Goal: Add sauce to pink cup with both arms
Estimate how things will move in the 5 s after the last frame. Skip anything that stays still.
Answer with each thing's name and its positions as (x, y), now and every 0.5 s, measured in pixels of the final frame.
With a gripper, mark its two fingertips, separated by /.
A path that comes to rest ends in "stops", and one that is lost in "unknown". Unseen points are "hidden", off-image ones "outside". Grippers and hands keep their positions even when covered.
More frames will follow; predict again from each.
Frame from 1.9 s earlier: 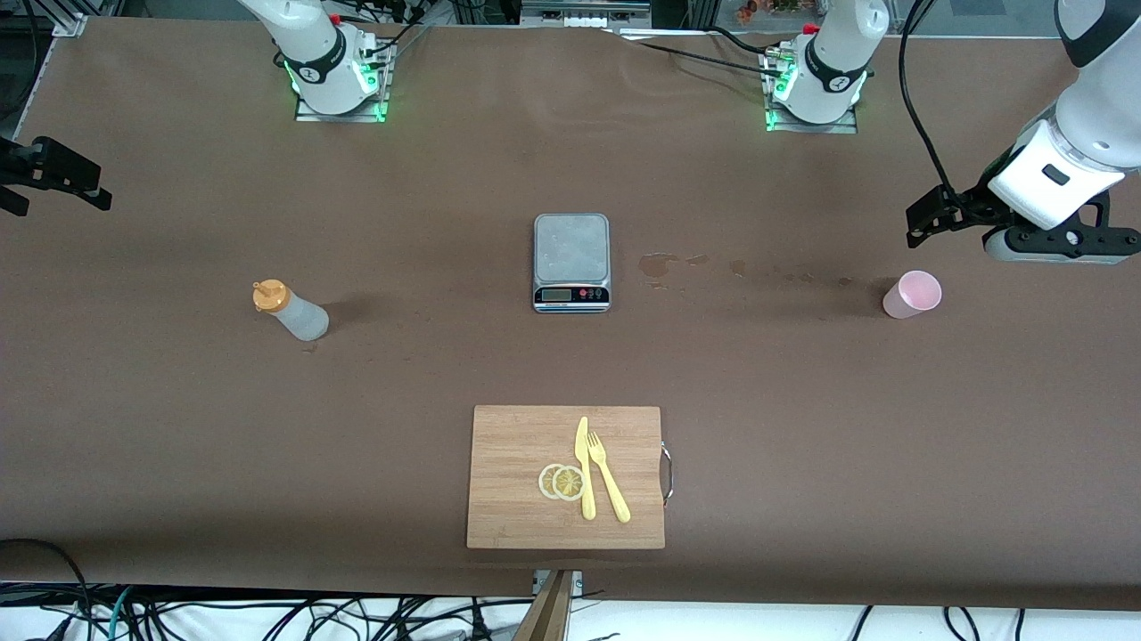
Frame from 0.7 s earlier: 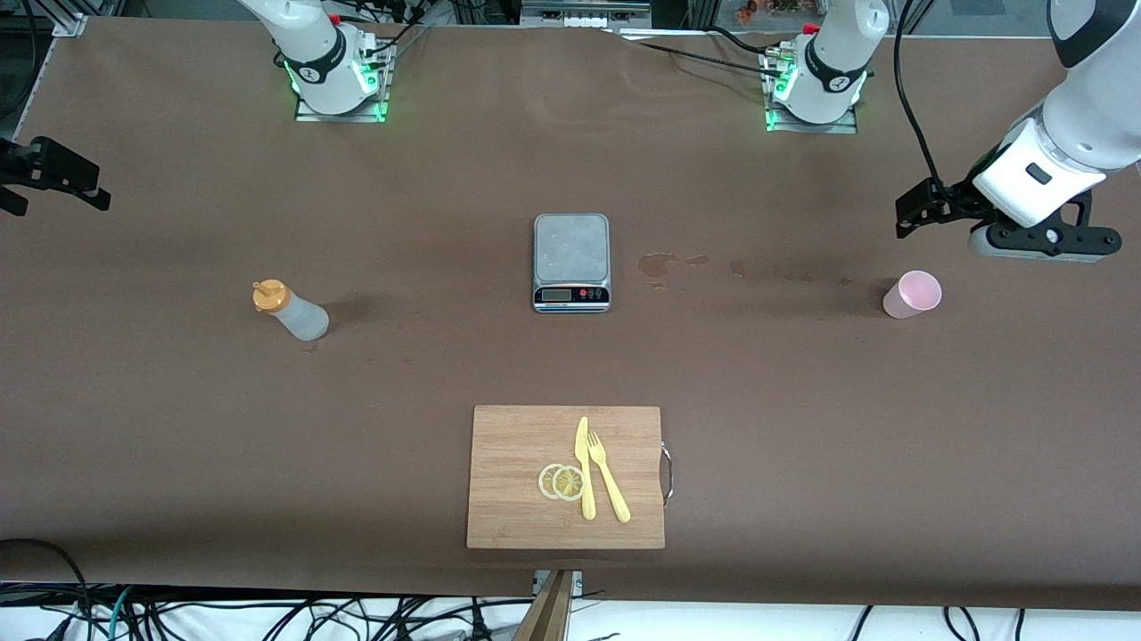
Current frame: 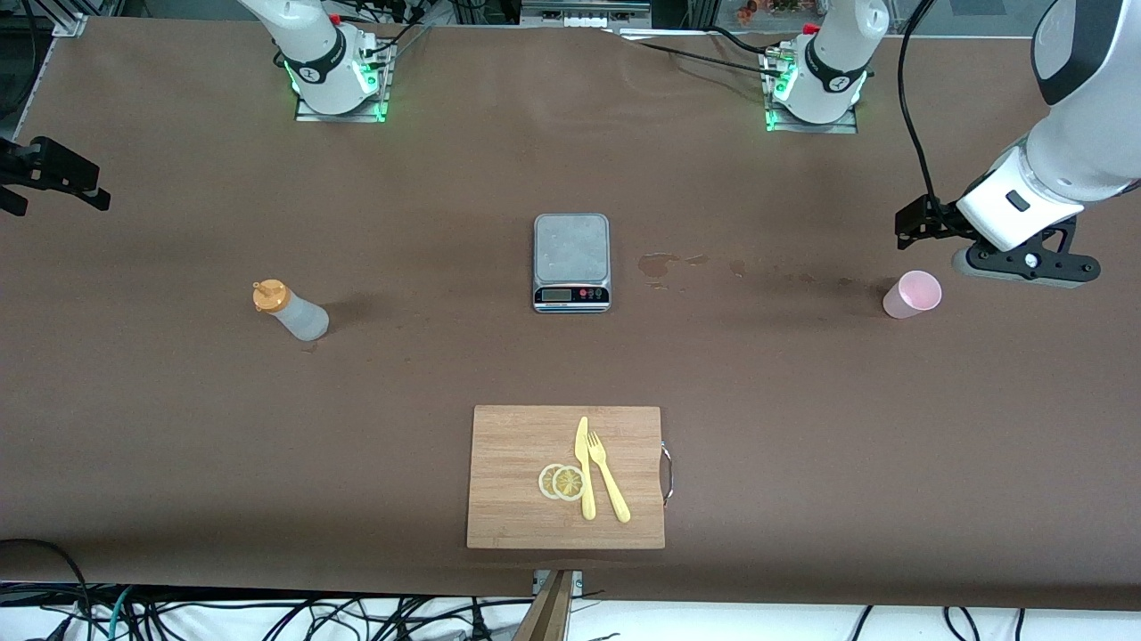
pink cup: (913, 296) (913, 296) (913, 296) (913, 296) (913, 296) (913, 296) (901, 294) (848, 288) (761, 280) hidden hidden
robot's left gripper: (903, 242)/(971, 250) (910, 252)/(975, 260) (934, 267)/(993, 277) (946, 295)/(998, 308) (920, 297)/(967, 310) (918, 297)/(946, 305) (926, 297)/(928, 298) (870, 301)/(871, 302) (747, 274)/(749, 275) (617, 238)/(619, 238) (578, 244)/(580, 244)

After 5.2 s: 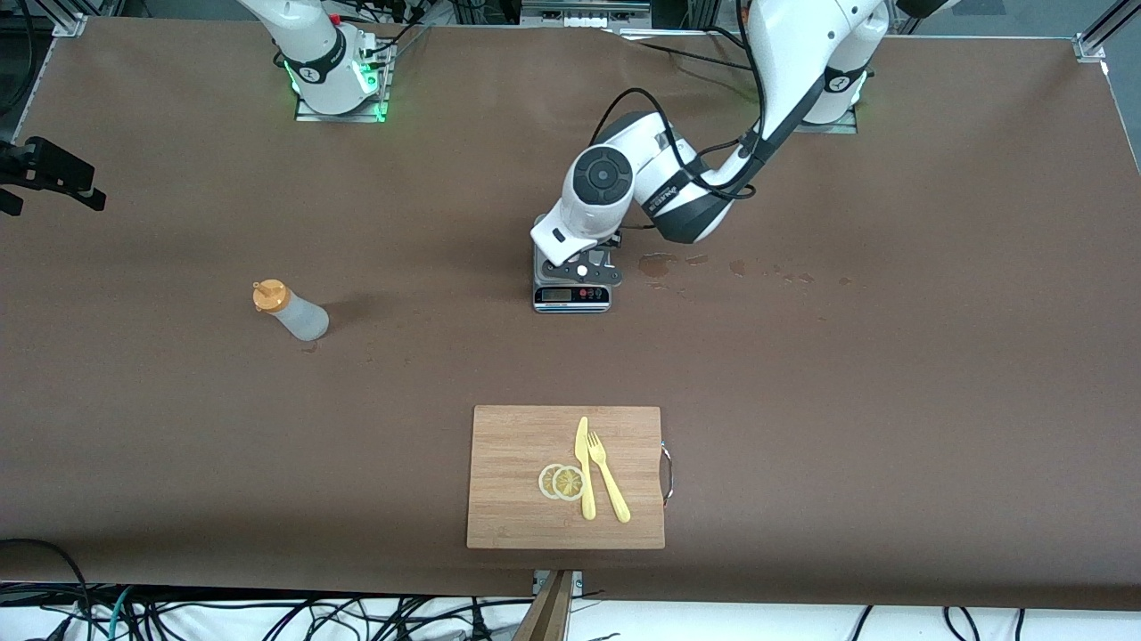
robot's left gripper: (578, 243)/(580, 243) (577, 232)/(579, 233) (579, 231)/(584, 231) (578, 229)/(613, 230) (595, 218)/(649, 216) (675, 256)/(735, 245) (796, 280)/(860, 273) (916, 245)/(987, 252) (905, 235)/(975, 242) stops
robot's right gripper: (22, 208)/(99, 204) (21, 208)/(99, 204) (21, 208)/(98, 204) (21, 208)/(98, 204) (21, 208)/(98, 204) (19, 208)/(97, 204) (19, 212)/(96, 209) (23, 217)/(99, 214) (25, 221)/(101, 215) (26, 229)/(103, 210) (58, 252)/(125, 222)

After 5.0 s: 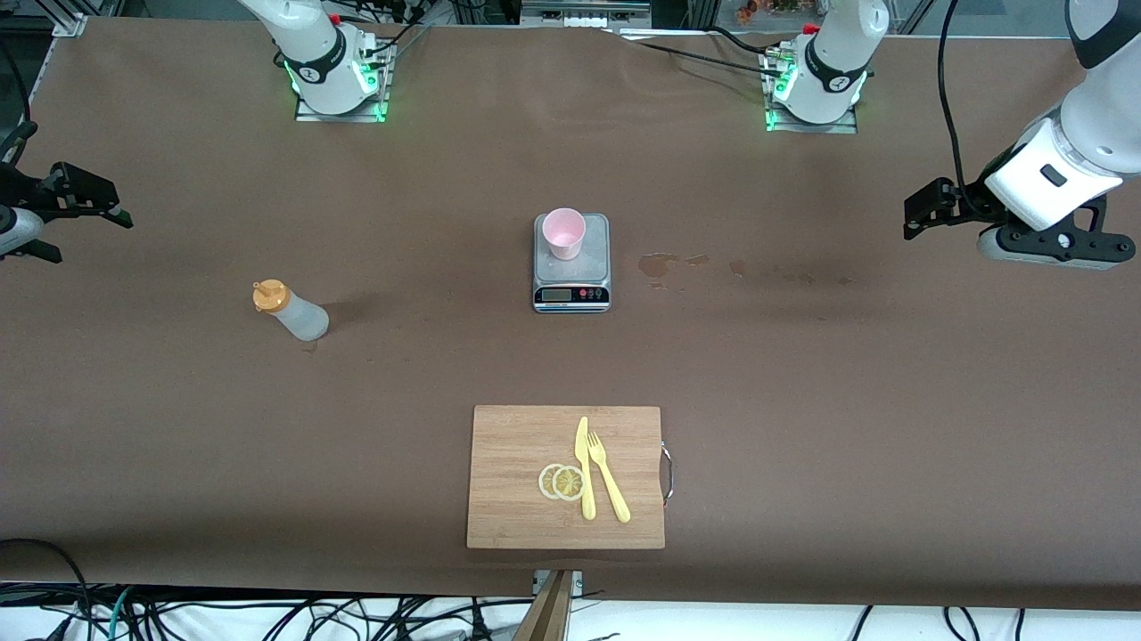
robot's left gripper: (909, 232)/(978, 239) (911, 230)/(981, 238) (914, 227)/(983, 234) (917, 224)/(988, 231) (918, 224)/(988, 231) (919, 224)/(990, 231) (920, 224)/(990, 231) (920, 222)/(990, 229) (920, 221)/(990, 228) (926, 217)/(997, 224) (934, 218)/(1006, 224)
robot's right gripper: (60, 254)/(126, 223) (82, 285)/(127, 239) (127, 310)/(153, 255) (181, 329)/(190, 275) (225, 341)/(227, 290) (247, 342)/(246, 294) (270, 336)/(269, 289) (281, 323)/(277, 278) (282, 324)/(278, 279) (290, 329)/(288, 284) (304, 325)/(302, 301)

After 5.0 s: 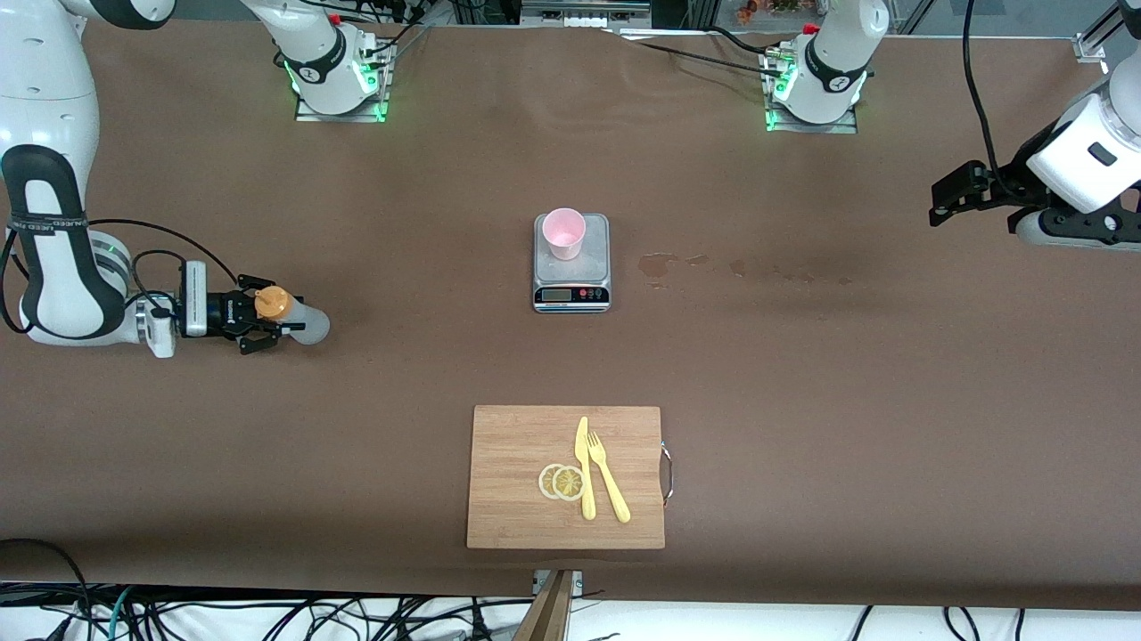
sauce bottle with orange cap: (294, 315) (324, 327) (354, 338) (387, 325) (408, 312) (433, 279) (449, 248) (467, 223) (479, 208) stops
robot's right gripper: (304, 325)/(302, 301) (318, 343)/(318, 325) (361, 351)/(362, 331) (396, 336)/(398, 316) (407, 326)/(410, 306) (430, 293)/(434, 274) (455, 241)/(459, 222) (468, 231)/(473, 213) (478, 216)/(482, 200) stops

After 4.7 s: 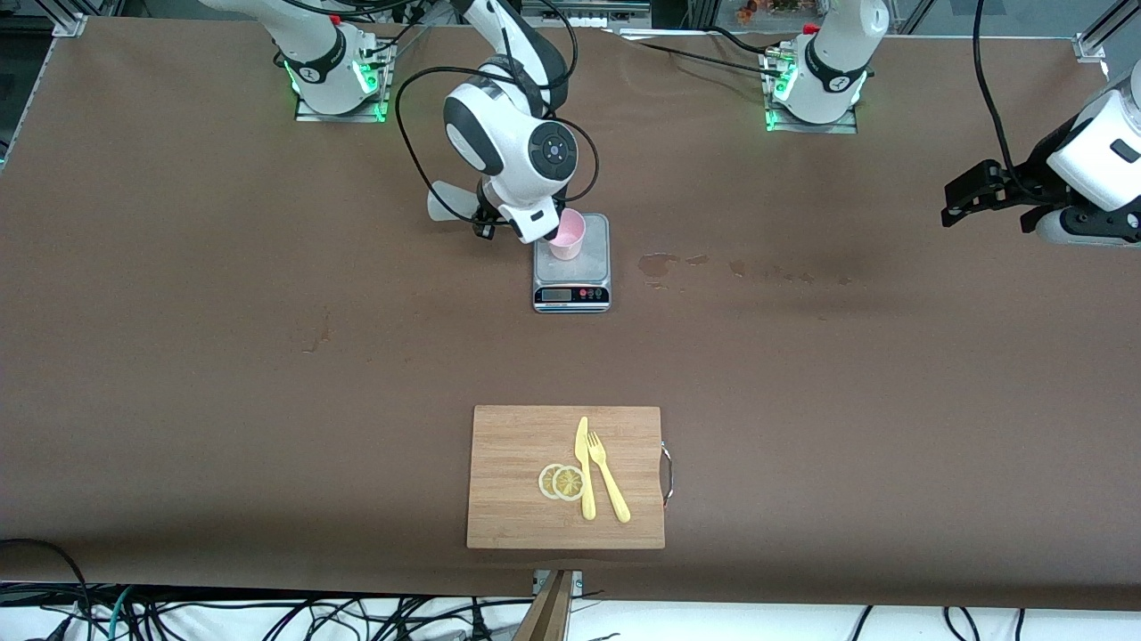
sauce bottle with orange cap: (483, 208) (488, 210) (490, 210) (492, 208) (492, 208) (486, 213) (445, 236) (401, 275) (333, 300) (291, 309) (286, 306)
robot's right gripper: (476, 220)/(480, 204) (480, 221)/(484, 206) (480, 221)/(484, 205) (482, 220)/(487, 203) (482, 218)/(486, 202) (480, 224)/(484, 207) (444, 245)/(450, 227) (394, 282)/(398, 263) (327, 310)/(329, 290) (306, 318)/(305, 298) (293, 310)/(291, 293)

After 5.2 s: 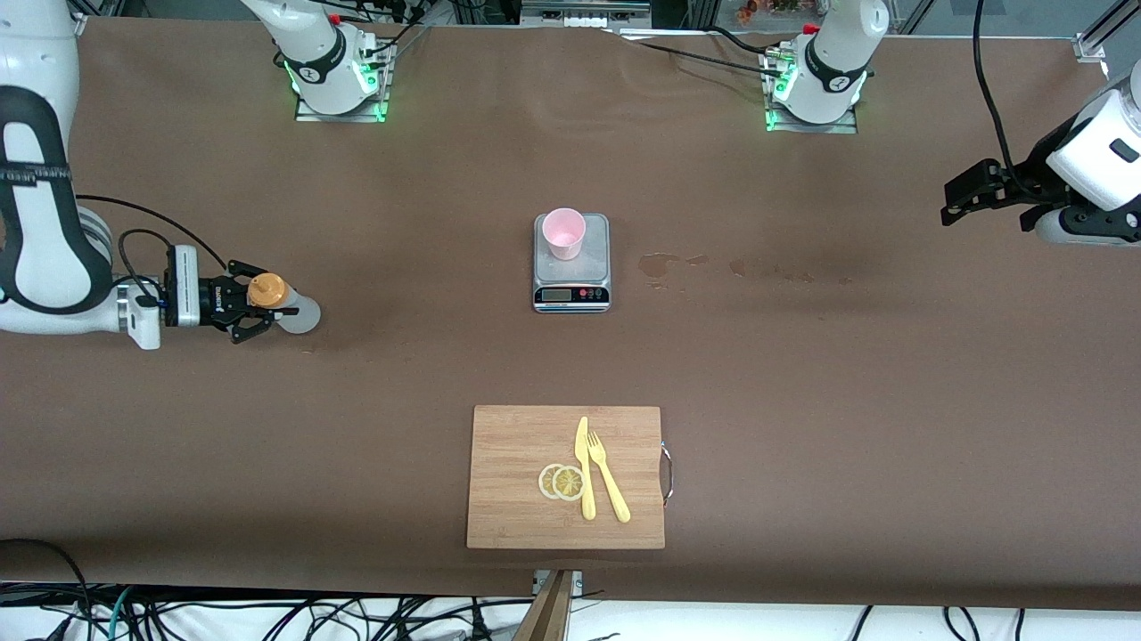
robot's right gripper: (297, 310)/(296, 293) (309, 311)/(308, 295) (312, 315)/(311, 299) (304, 331)/(303, 295) (270, 340)/(270, 293) (195, 322)/(194, 270) (149, 303)/(158, 244) (95, 274)/(135, 217) (80, 258)/(144, 221) (51, 225)/(127, 206) (46, 213)/(125, 199)

